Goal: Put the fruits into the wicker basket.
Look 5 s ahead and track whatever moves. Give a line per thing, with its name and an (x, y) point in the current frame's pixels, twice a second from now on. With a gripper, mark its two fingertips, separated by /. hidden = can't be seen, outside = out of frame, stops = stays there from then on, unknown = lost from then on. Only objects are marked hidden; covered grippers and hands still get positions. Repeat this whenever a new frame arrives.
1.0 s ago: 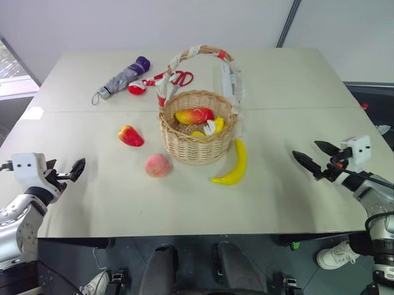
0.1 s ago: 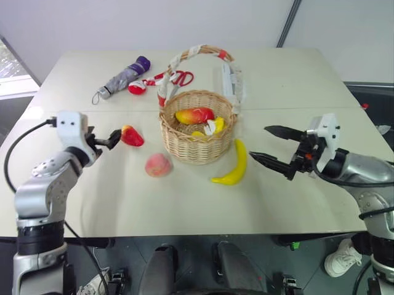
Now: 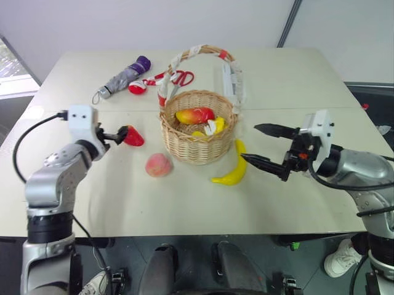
red and yellow apple: (131, 136) (131, 136) (127, 132) (186, 110) (193, 120) (196, 124) stops
pink peach: (158, 165) (158, 165) (158, 165) (158, 165) (158, 165) (160, 165) (154, 165) (153, 113) (163, 119) (174, 125) (180, 129)
yellow banana: (236, 166) (236, 166) (236, 166) (236, 166) (236, 166) (236, 166) (236, 166) (236, 166) (236, 166) (236, 166) (244, 162)
left gripper: (127, 126)/(101, 123) (143, 134)/(121, 130) (135, 130)/(119, 126) (200, 114)/(179, 104) (192, 107)/(170, 92) (155, 162)/(137, 144) (169, 173)/(149, 160) (174, 120)/(154, 104) (182, 130)/(164, 112) (191, 141)/(174, 120) (194, 145)/(177, 122)
right gripper: (241, 154)/(254, 127) (215, 170)/(225, 136) (211, 173)/(220, 137) (209, 165)/(219, 129) (210, 162)/(221, 128) (208, 167)/(216, 132) (207, 170)/(216, 135) (207, 170)/(216, 135) (215, 166)/(227, 137) (224, 161)/(238, 139) (235, 156)/(249, 140)

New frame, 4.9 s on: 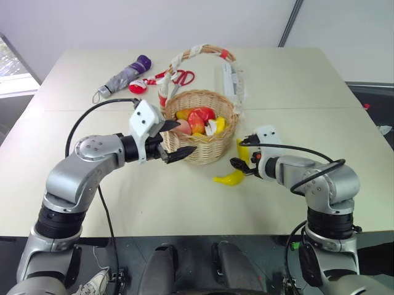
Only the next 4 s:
red and yellow apple: (196, 124) (194, 124) (193, 124) (192, 122) (192, 122) (192, 122) (243, 103) (286, 95) (289, 100)
pink peach: (180, 129) (179, 129) (178, 129) (177, 128) (177, 128) (177, 128) (228, 107) (272, 96) (275, 100)
yellow banana: (238, 166) (267, 147) (236, 122) (204, 108) (199, 113) (195, 114) (247, 96) (290, 88) (294, 94)
wicker basket: (198, 117) (197, 117) (196, 116) (195, 115) (195, 115) (195, 114) (253, 95) (299, 88) (302, 96)
left gripper: (198, 147)/(181, 124) (180, 139)/(162, 117) (167, 137)/(149, 117) (168, 140)/(149, 121) (175, 139)/(156, 120) (179, 138)/(160, 119) (183, 138)/(164, 119) (180, 138)/(161, 121) (158, 142)/(139, 128)
right gripper: (230, 160)/(244, 142) (255, 142)/(269, 130) (224, 121)/(238, 113) (200, 109)/(215, 98) (214, 115)/(232, 95) (224, 103)/(239, 93) (284, 96)/(293, 85) (324, 104)/(339, 93) (321, 120)/(350, 112)

